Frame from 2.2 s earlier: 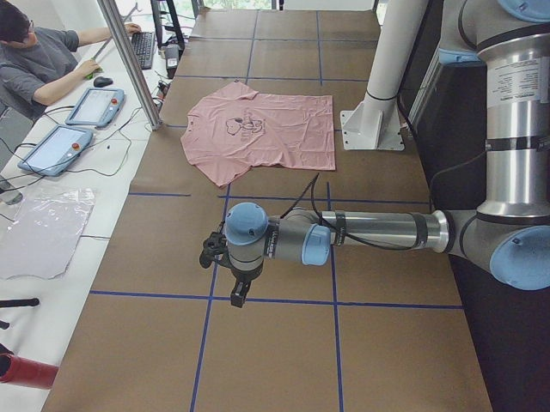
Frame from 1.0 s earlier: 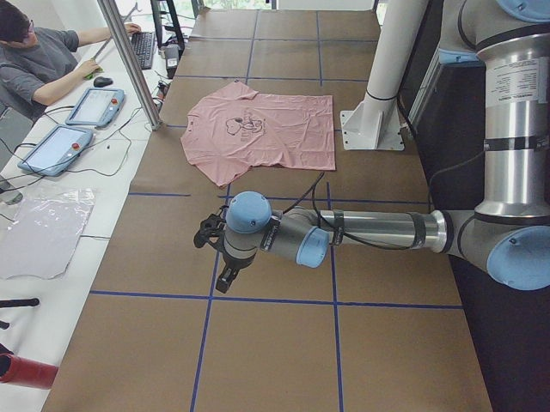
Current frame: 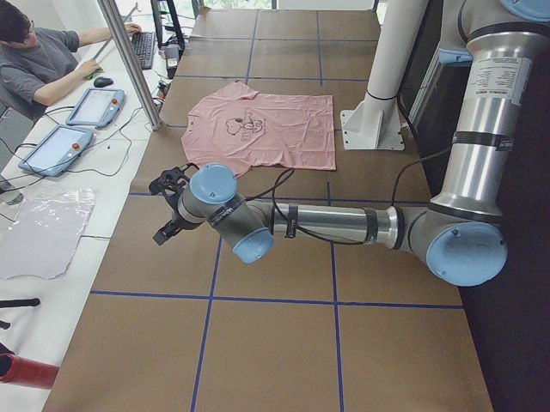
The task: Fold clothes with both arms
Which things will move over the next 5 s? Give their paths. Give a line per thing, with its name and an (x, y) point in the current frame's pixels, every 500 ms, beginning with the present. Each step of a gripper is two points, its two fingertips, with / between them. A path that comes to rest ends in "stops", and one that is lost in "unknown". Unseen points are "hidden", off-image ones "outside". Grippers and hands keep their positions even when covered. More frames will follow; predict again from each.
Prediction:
robot's right gripper: (246, 2)/outside (232, 28)/(232, 22) (226, 68)/(227, 62) (230, 81)/(231, 75) (233, 82)/(234, 77) (234, 84)/(235, 78) (234, 84)/(235, 79) (234, 82)/(234, 82) (230, 80)/(230, 80) (228, 91)/(228, 91) (226, 100)/(227, 97)

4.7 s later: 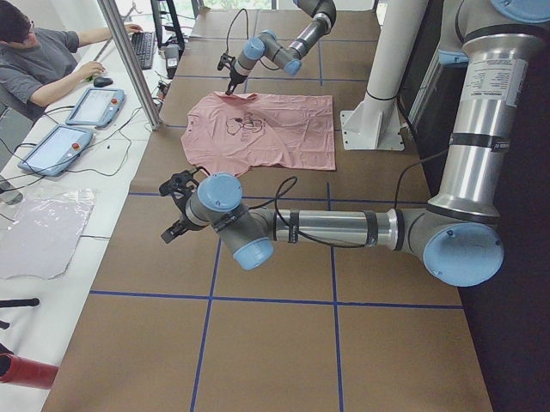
robot's left gripper: (171, 236)/(196, 218) (172, 237)/(197, 219) (182, 228)/(203, 209) (186, 201)/(202, 181) (194, 186)/(201, 172) (204, 184)/(207, 173) (212, 187)/(215, 177) (217, 187)/(219, 179) (220, 184)/(221, 181) (220, 171)/(220, 171) (223, 148)/(223, 148)
robot's right gripper: (227, 95)/(227, 95) (225, 101)/(227, 96) (221, 85)/(223, 73) (226, 36)/(225, 27) (240, 10)/(236, 3) (246, 8)/(242, 1) stops

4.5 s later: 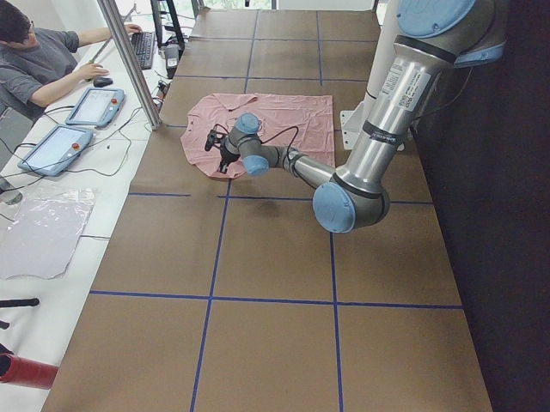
robot's left gripper: (220, 171)/(220, 170) (223, 147)/(223, 147) (221, 142)/(221, 141) (224, 140)/(229, 129) (240, 133)/(246, 118) (263, 130)/(269, 112) (295, 137)/(298, 119) (324, 156)/(323, 139) (329, 167)/(328, 154) (330, 171)/(329, 162) (331, 172)/(330, 164)
robot's right gripper: (247, 8)/(243, 1) (247, 8)/(243, 1) (246, 8)/(242, 1) (246, 8)/(243, 2) (260, 23)/(259, 17) (286, 48)/(287, 41) (308, 70)/(309, 62) (322, 79)/(322, 71) (326, 82)/(326, 74) stops

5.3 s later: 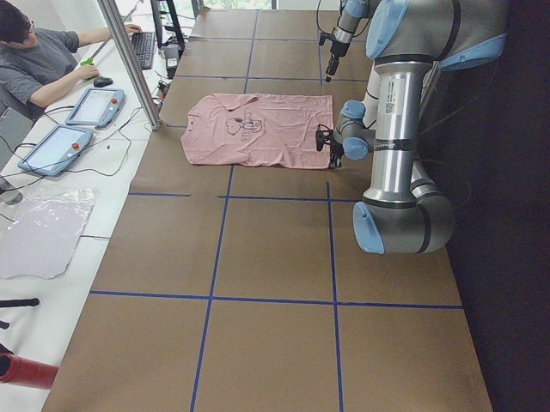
robot's left gripper: (330, 169)/(330, 167) (331, 166)/(331, 165) (331, 163)/(331, 162) (331, 162)/(331, 162) (331, 162)/(331, 162) (331, 162)/(331, 162) (331, 162)/(331, 162) (332, 158)/(332, 158) (347, 122)/(347, 122) (337, 96)/(337, 96) (284, 110)/(284, 110)
robot's right gripper: (327, 82)/(327, 75) (325, 87)/(326, 78) (324, 95)/(326, 87) (326, 97)/(328, 92) (327, 98)/(329, 94) (327, 99)/(328, 95) (328, 98)/(329, 98) (329, 97)/(329, 97) (332, 72)/(332, 72) (329, 47)/(329, 46) (293, 63)/(293, 63)

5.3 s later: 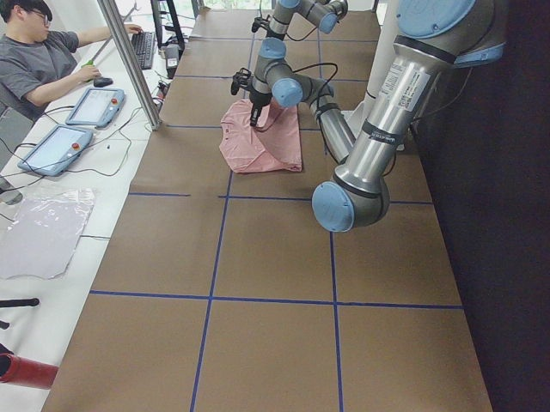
robot's left gripper: (254, 125)/(255, 124) (233, 144)/(233, 144) (226, 159)/(227, 159) (229, 162)/(229, 162) (228, 162)/(231, 153) (247, 161)/(254, 144) (284, 166)/(287, 150) (294, 171)/(295, 158) stops
robot's right gripper: (265, 69)/(265, 69) (240, 85)/(240, 85) (230, 94)/(231, 94) (230, 95)/(230, 94) (228, 95)/(231, 90) (234, 89)/(237, 79) stops

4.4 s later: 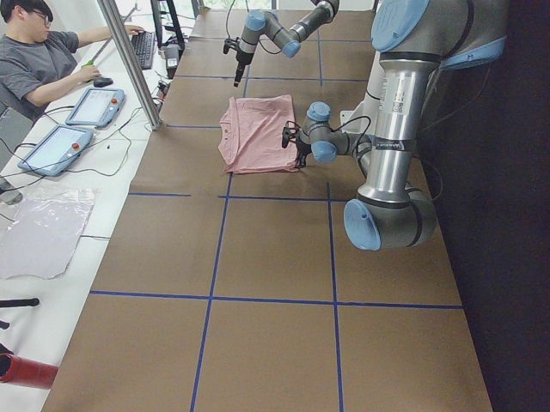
pink T-shirt: (260, 136) (260, 136) (260, 136) (256, 138) (249, 142) (243, 146) (236, 150) (228, 154) (221, 158) stops
robot's left gripper: (297, 168)/(297, 161) (296, 168)/(297, 162) (296, 170)/(297, 164) (296, 167)/(296, 167) (283, 170)/(283, 170) (236, 180)/(236, 180) (183, 183)/(183, 183) (167, 185)/(169, 182) (165, 185)/(176, 172) stops
robot's right gripper: (236, 87)/(238, 77) (236, 87)/(238, 77) (236, 87)/(238, 77) (236, 87)/(238, 77) (235, 87)/(238, 77) (236, 87)/(238, 77) (235, 87)/(238, 77) (235, 88)/(238, 79) (230, 104)/(235, 96) (234, 122)/(238, 116) (239, 127)/(241, 122)

